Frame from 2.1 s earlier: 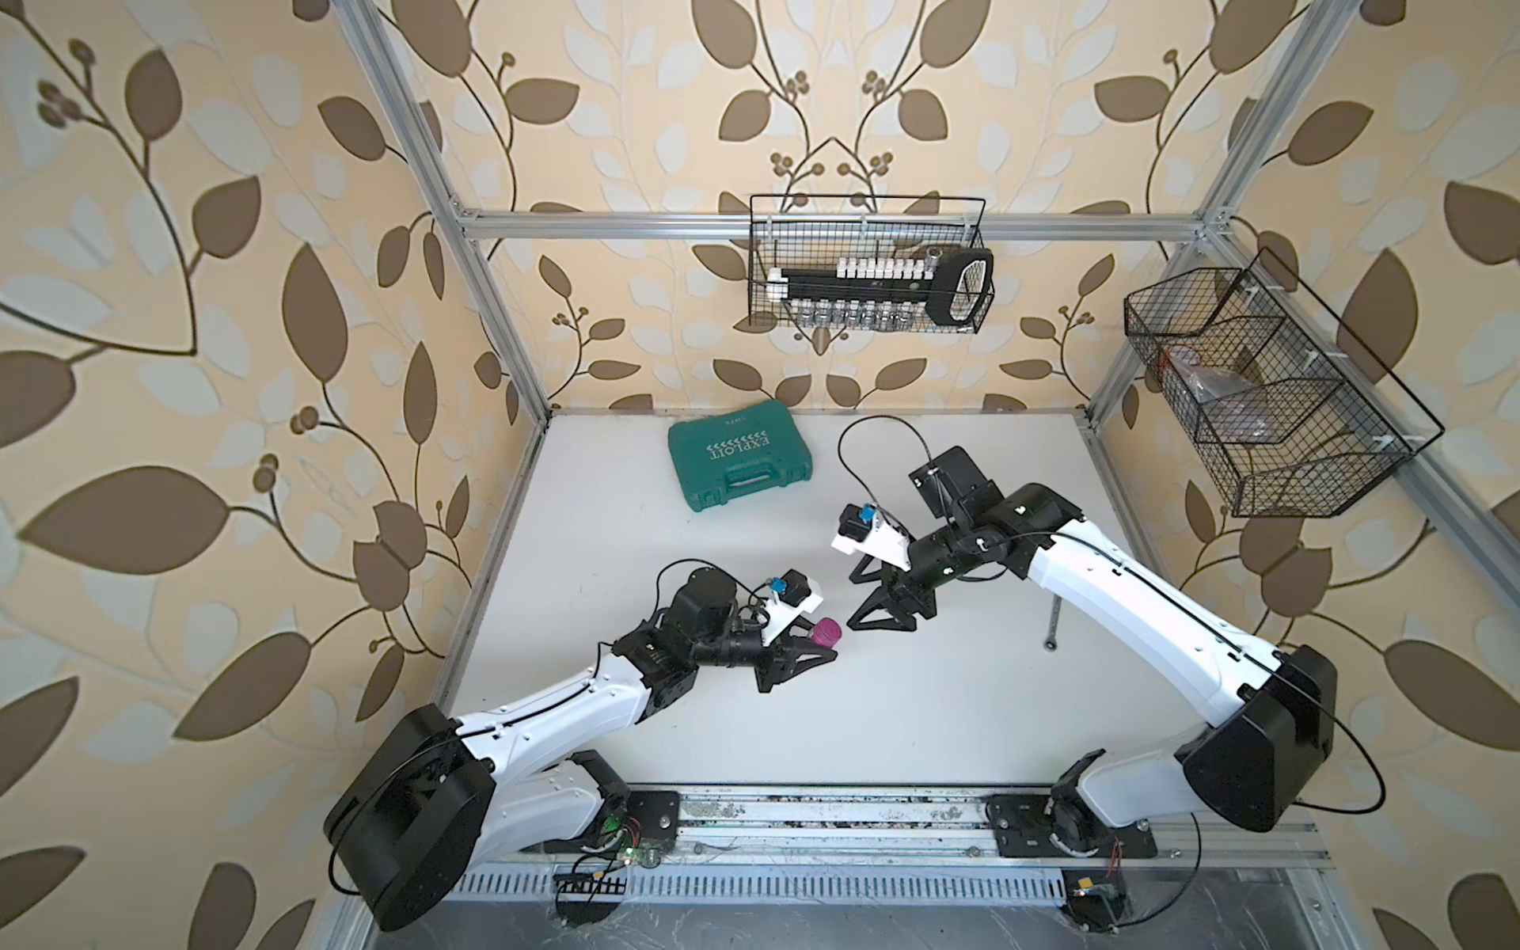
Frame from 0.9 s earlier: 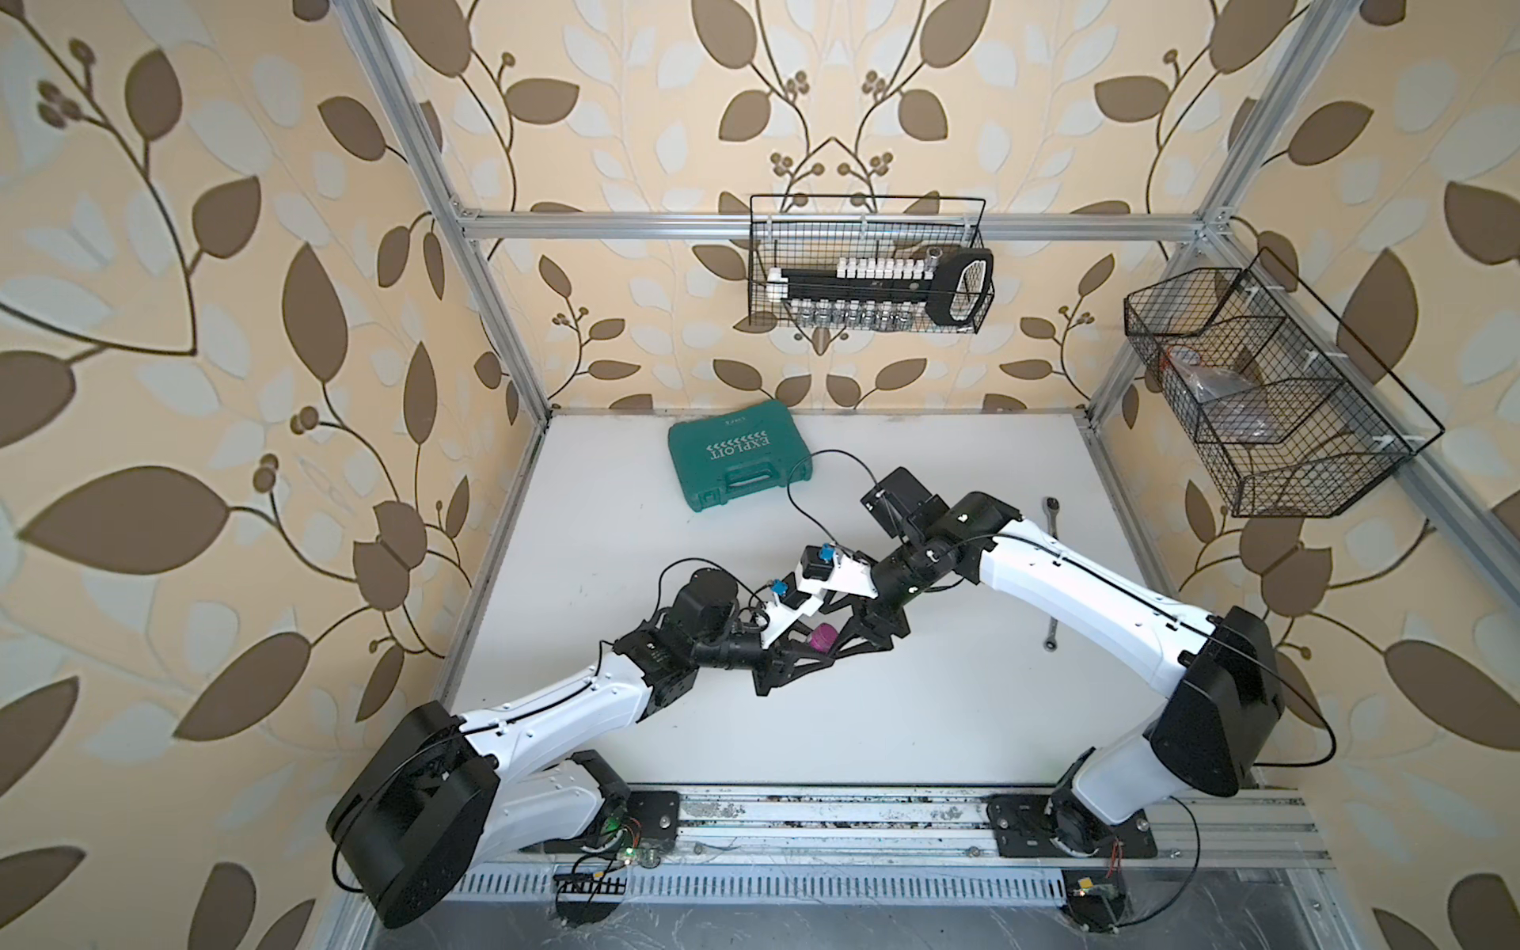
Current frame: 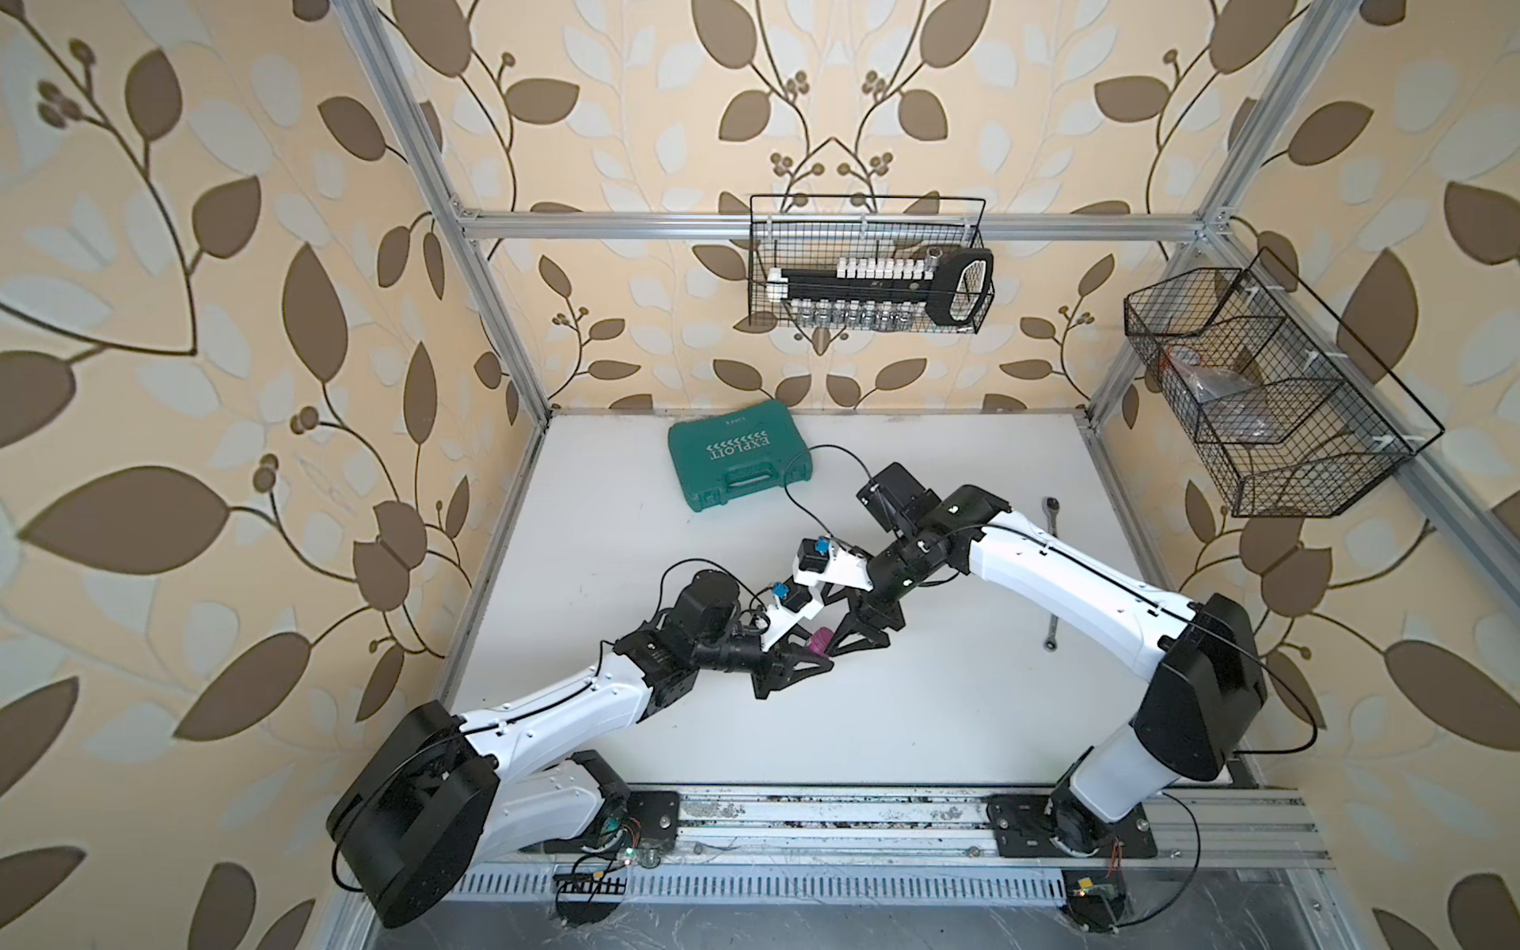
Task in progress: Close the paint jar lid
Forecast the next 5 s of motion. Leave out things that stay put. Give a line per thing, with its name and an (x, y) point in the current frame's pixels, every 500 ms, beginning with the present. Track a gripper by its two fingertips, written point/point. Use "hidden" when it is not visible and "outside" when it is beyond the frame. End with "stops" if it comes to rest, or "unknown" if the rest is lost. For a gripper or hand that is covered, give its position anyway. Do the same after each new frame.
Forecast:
small paint jar with magenta lid: (817, 639) (818, 639) (818, 636) (815, 629) (811, 624) (816, 612) (822, 611) (822, 615) (820, 614) (817, 609) (817, 599)
robot's left gripper: (825, 649)/(830, 664) (825, 648)/(830, 664) (824, 644)/(830, 660) (823, 634)/(830, 650) (813, 635)/(821, 649) (818, 613)/(825, 628) (829, 621)/(834, 636) (829, 623)/(834, 638) (829, 623)/(834, 638) (819, 618)/(826, 631) (806, 611)/(816, 623)
robot's right gripper: (828, 651)/(822, 605) (828, 653)/(821, 611) (829, 653)/(825, 624) (818, 635)/(820, 619) (807, 631)/(814, 622) (847, 575)/(868, 559) (854, 615)/(854, 580) (838, 631)/(833, 594) (828, 624)/(825, 600) (813, 617)/(816, 605) (785, 606)/(803, 600)

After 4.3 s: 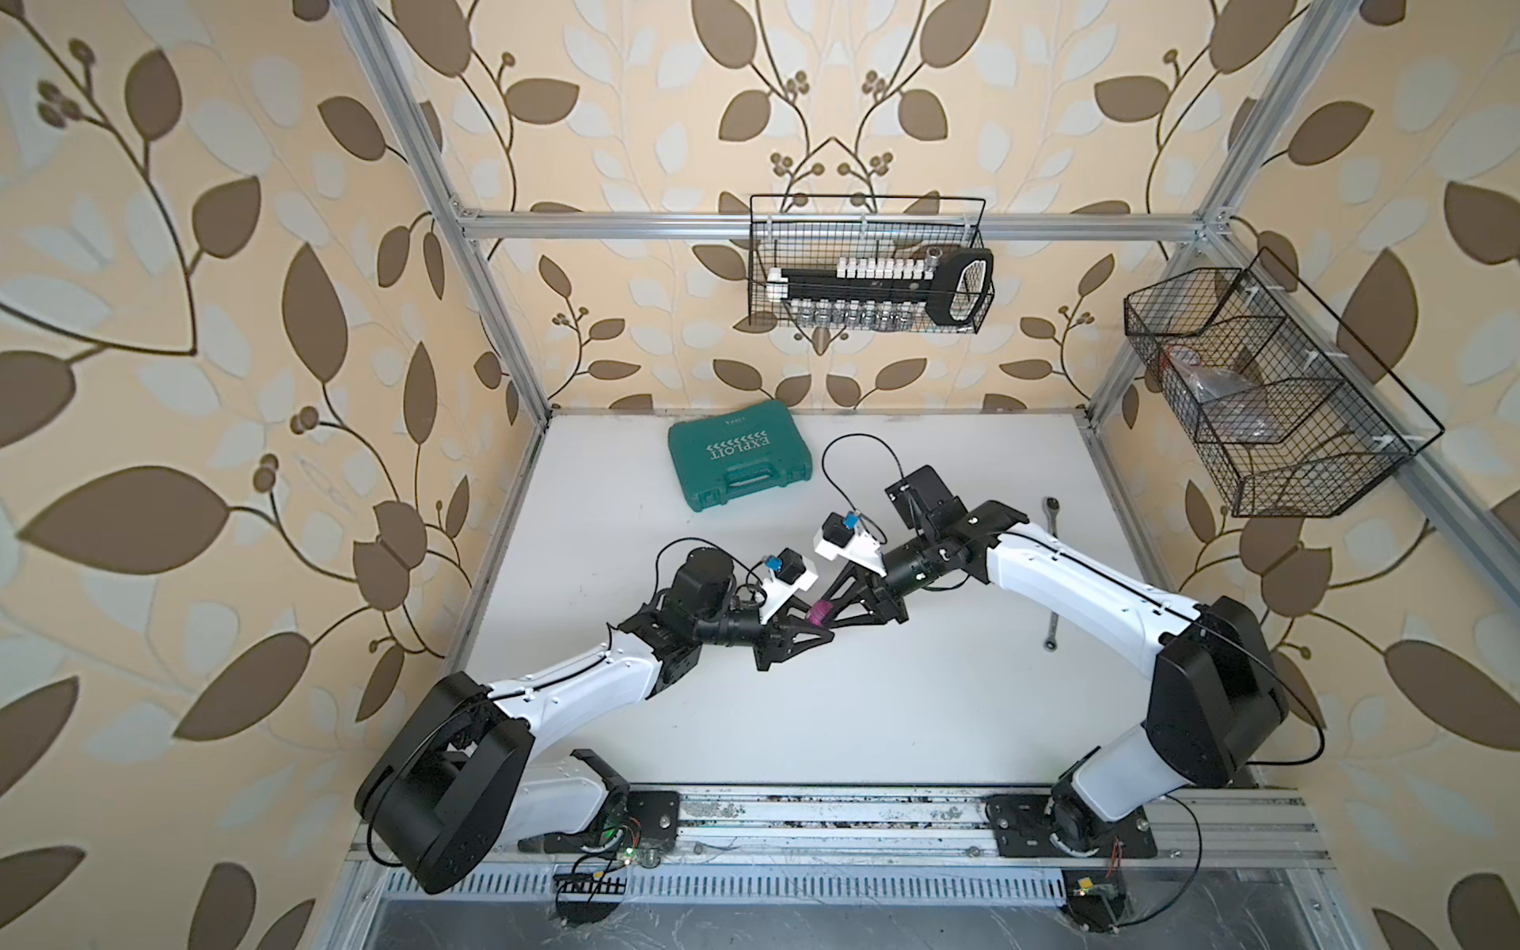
robot's left gripper: (827, 622)/(832, 636) (800, 616)/(811, 627) (813, 593)/(822, 606) (831, 602)/(836, 616) (833, 605)/(837, 619) (832, 607)/(836, 621) (823, 605)/(829, 618) (794, 607)/(805, 617) (821, 581)/(829, 593) (833, 599)/(838, 612) (833, 603)/(838, 616)
robot's right gripper: (824, 622)/(822, 607) (792, 611)/(803, 604) (820, 576)/(841, 564) (844, 605)/(849, 579) (831, 614)/(831, 583) (827, 609)/(827, 584) (810, 600)/(815, 588) (777, 599)/(797, 593) (841, 554)/(861, 540) (841, 600)/(843, 575) (828, 607)/(827, 584)

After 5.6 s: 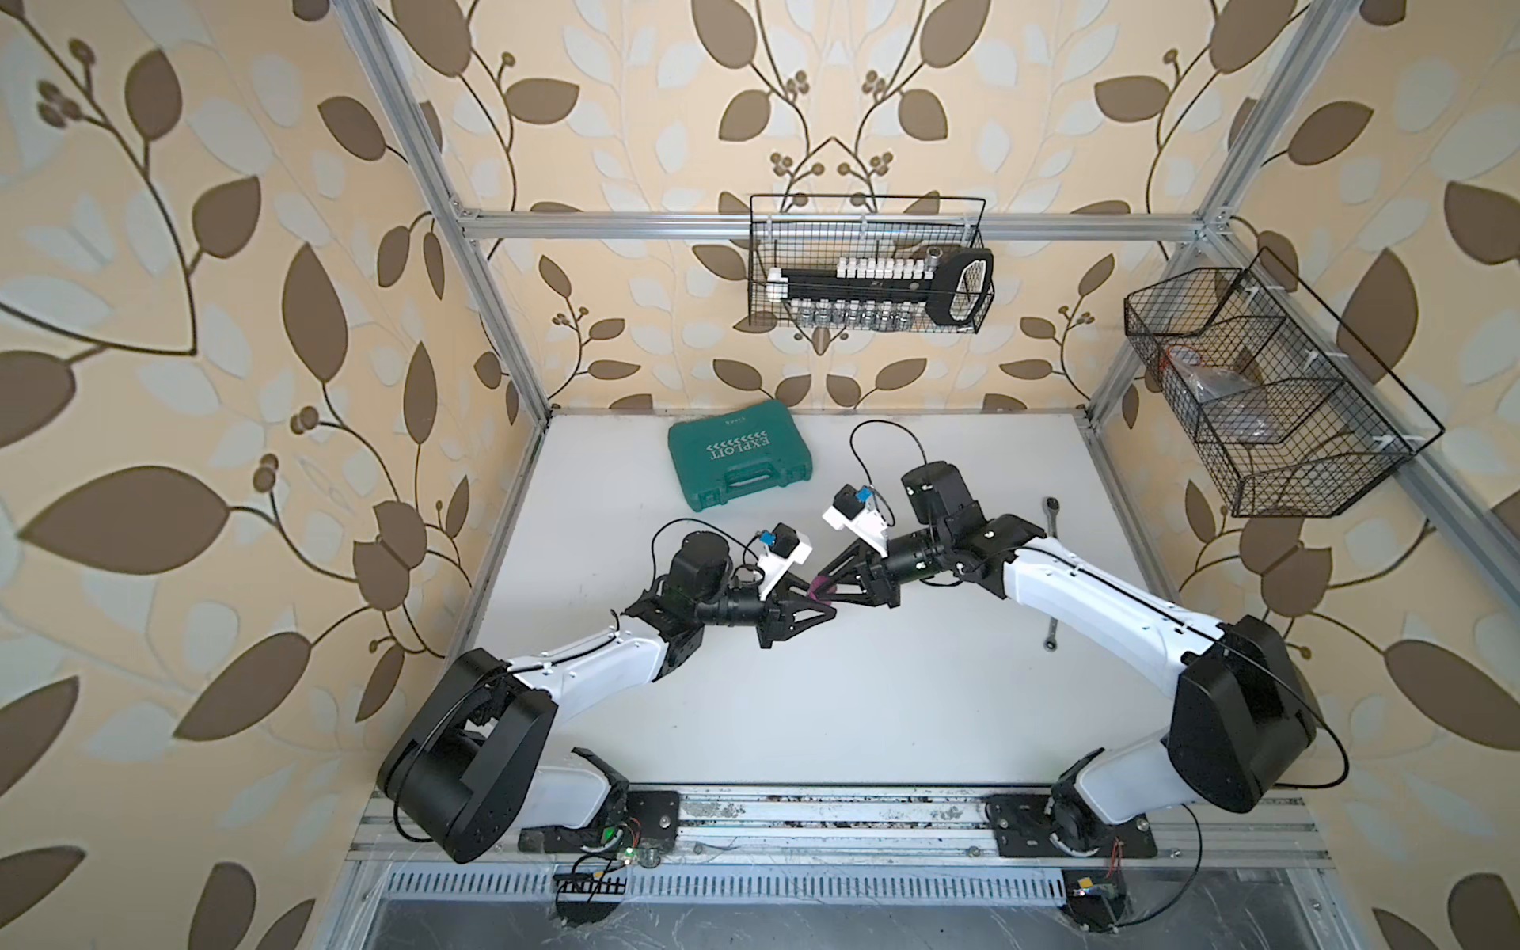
robot's left gripper: (830, 600)/(835, 613) (796, 600)/(808, 610) (809, 573)/(818, 585) (832, 593)/(836, 605) (833, 597)/(836, 609) (833, 598)/(836, 610) (825, 591)/(835, 602) (800, 586)/(813, 594) (837, 595)/(843, 608) (847, 611)/(850, 624) (846, 613)/(849, 627)
robot's right gripper: (816, 593)/(819, 582) (781, 590)/(796, 586) (849, 550)/(873, 541) (844, 596)/(848, 574) (823, 593)/(824, 568) (821, 593)/(822, 577) (806, 582)/(814, 575) (785, 575)/(810, 572) (859, 563)/(874, 544) (843, 611)/(846, 582) (841, 611)/(842, 586)

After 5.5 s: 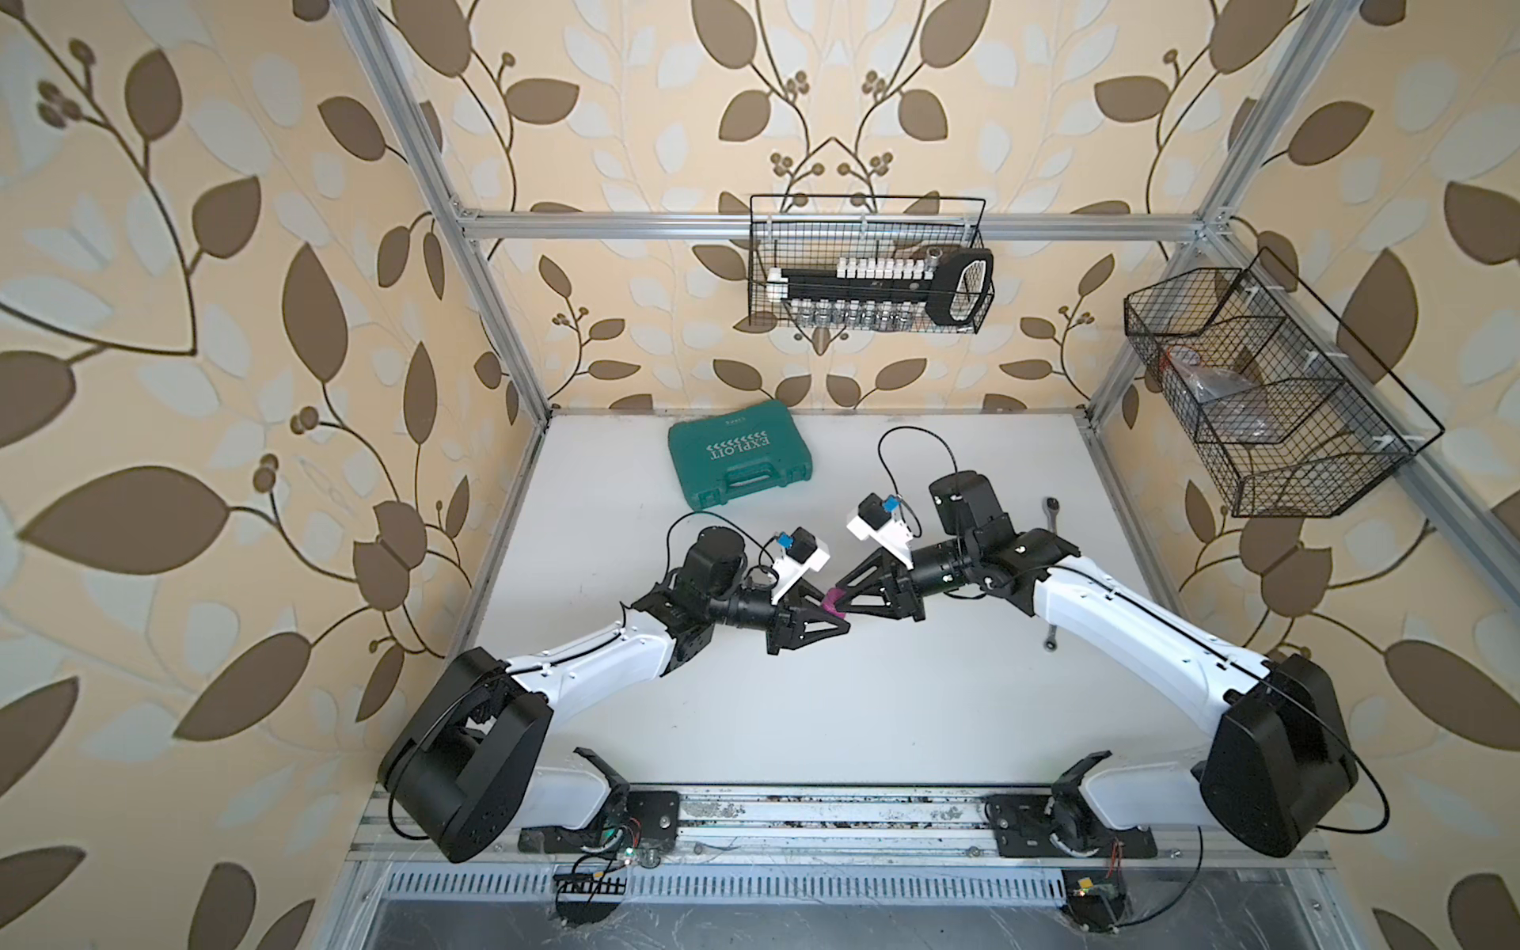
small paint jar with magenta lid: (831, 601) (817, 587) (822, 551) (832, 563) stops
robot's left gripper: (845, 615)/(848, 627) (825, 597)/(833, 607) (828, 563)/(837, 572) (844, 572)/(849, 584) (844, 582)/(849, 594) (844, 584)/(848, 595) (844, 586)/(848, 597) (826, 583)/(835, 593) (831, 566)/(841, 578) stops
robot's right gripper: (837, 603)/(838, 591) (812, 584)/(821, 578) (812, 546)/(833, 543) (852, 556)/(865, 536) (839, 580)/(847, 558) (834, 583)/(840, 566) (832, 573)/(836, 563) (810, 572)/(821, 567) (814, 553)/(837, 552) (849, 552)/(858, 562) (835, 554)/(836, 569)

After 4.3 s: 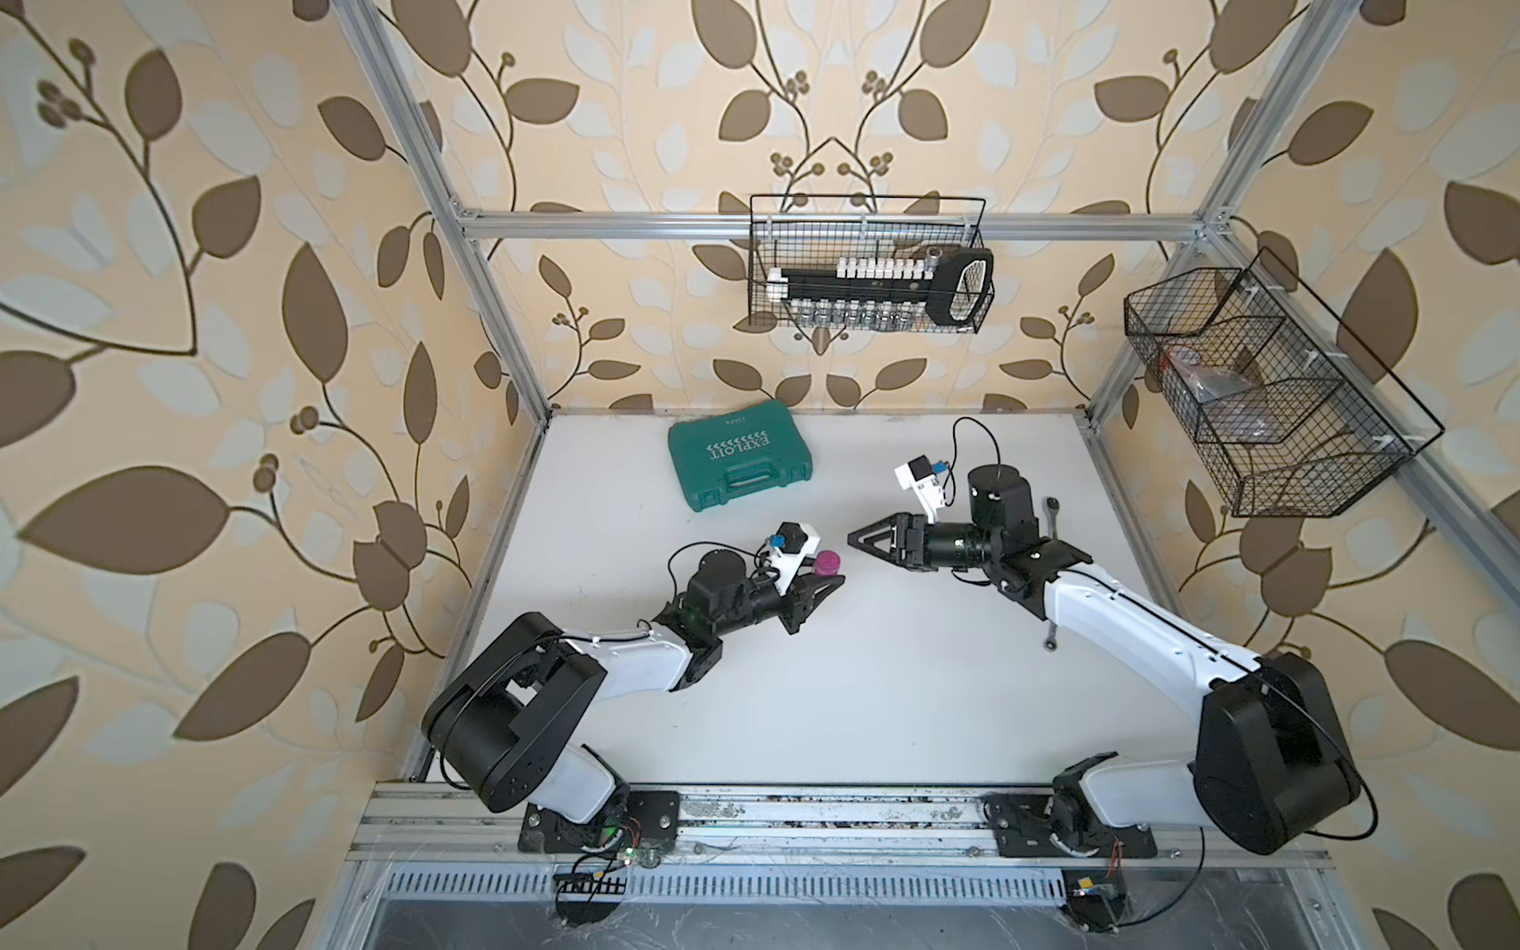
small paint jar with magenta lid: (824, 563) (824, 563) (824, 564) (827, 569) (833, 576) (836, 578) (836, 581) (836, 584) (839, 588) (875, 593) (900, 595)
robot's left gripper: (833, 567)/(843, 579) (835, 565)/(844, 578) (834, 567)/(844, 579) (834, 575)/(843, 587) (842, 578)/(850, 591) (840, 583)/(847, 597) (837, 589)/(845, 602) (839, 589)/(847, 603) (836, 595)/(845, 609) (808, 583)/(847, 623) (781, 573)/(827, 608)
robot's right gripper: (850, 539)/(864, 545) (842, 554)/(846, 568) (832, 556)/(833, 572) (830, 565)/(831, 581) (830, 600)/(835, 616) (838, 589)/(856, 593) (823, 598)/(847, 595) (822, 588)/(843, 584) (825, 596)/(840, 593) (883, 583)/(899, 581) (892, 596)/(916, 590)

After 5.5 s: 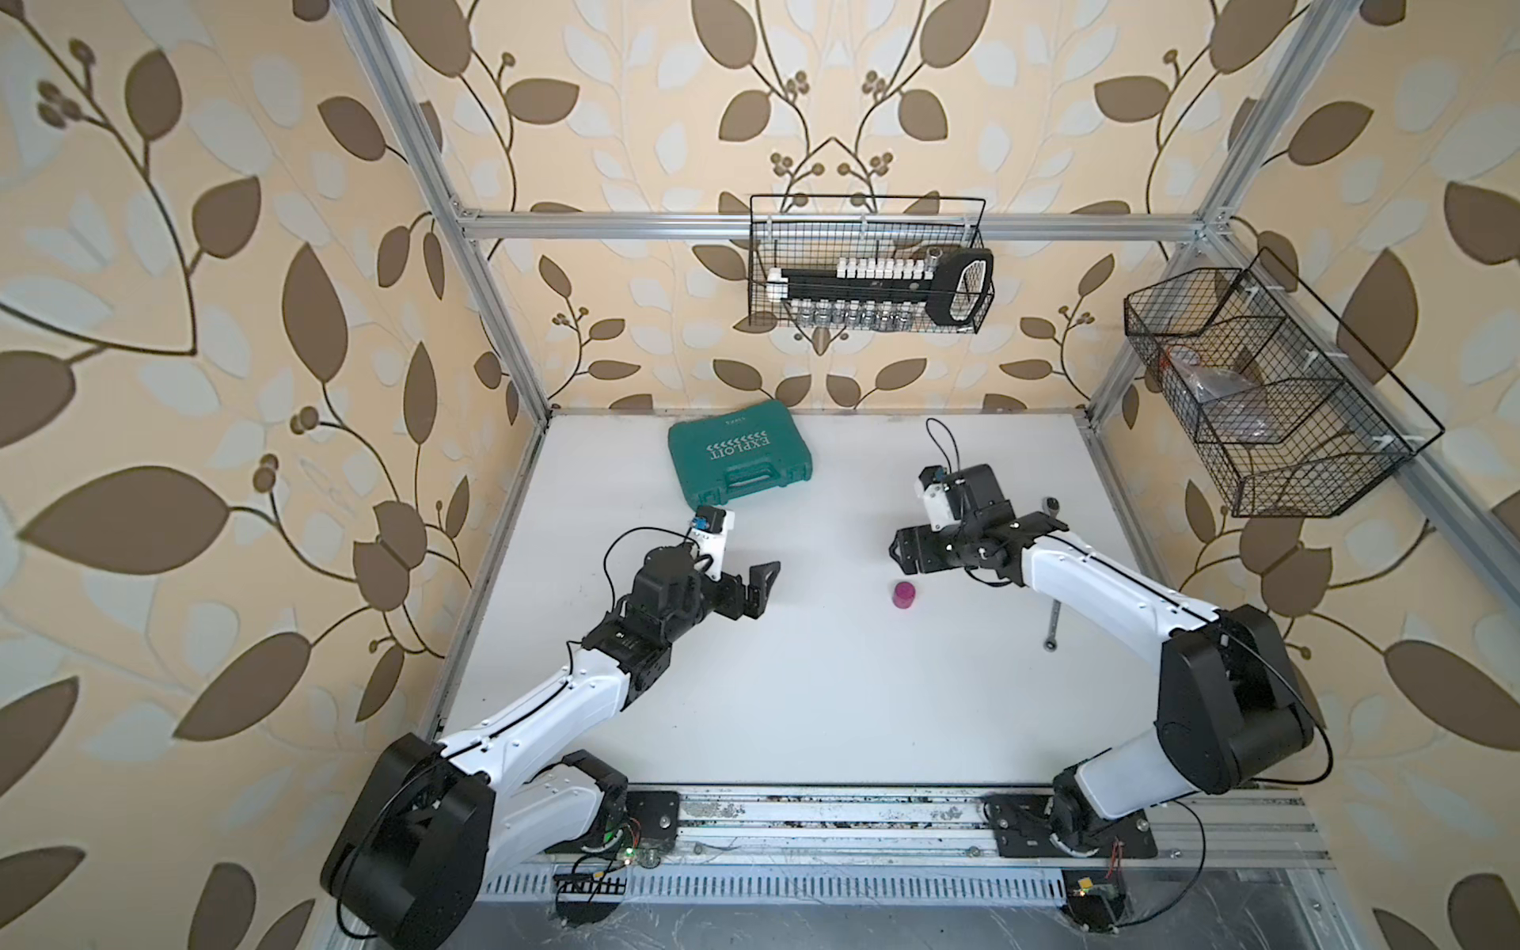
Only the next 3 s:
robot's left gripper: (723, 547)/(776, 566) (632, 540)/(687, 534) (618, 548)/(676, 544) (629, 547)/(684, 541) (628, 566)/(684, 562) (604, 565)/(660, 557) (622, 558)/(678, 556)
robot's right gripper: (895, 551)/(940, 544) (1007, 518)/(1063, 534) (1002, 544)/(1061, 555) (997, 532)/(1057, 540) stops

